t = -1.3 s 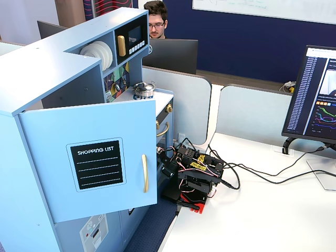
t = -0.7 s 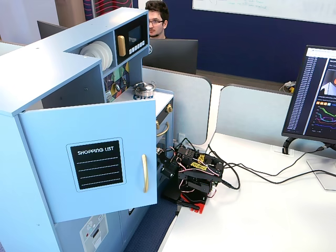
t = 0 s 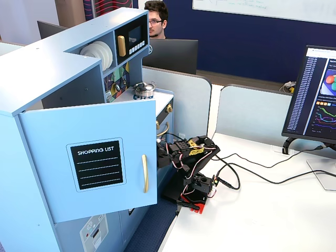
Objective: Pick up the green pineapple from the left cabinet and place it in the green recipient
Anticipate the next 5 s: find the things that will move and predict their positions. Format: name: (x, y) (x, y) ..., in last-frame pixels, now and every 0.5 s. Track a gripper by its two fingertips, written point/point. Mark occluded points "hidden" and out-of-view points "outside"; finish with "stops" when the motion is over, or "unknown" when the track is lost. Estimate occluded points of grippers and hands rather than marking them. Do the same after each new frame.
black robot gripper: (130, 172)/(129, 165) (115, 171)/(114, 161) (106, 171)/(106, 160) (101, 172)/(102, 161) (97, 172)/(98, 164) (98, 164)/(99, 158) (113, 146)/(114, 140) (130, 115)/(132, 110) (113, 104)/(117, 99) (113, 108)/(116, 101) (119, 115)/(122, 106)

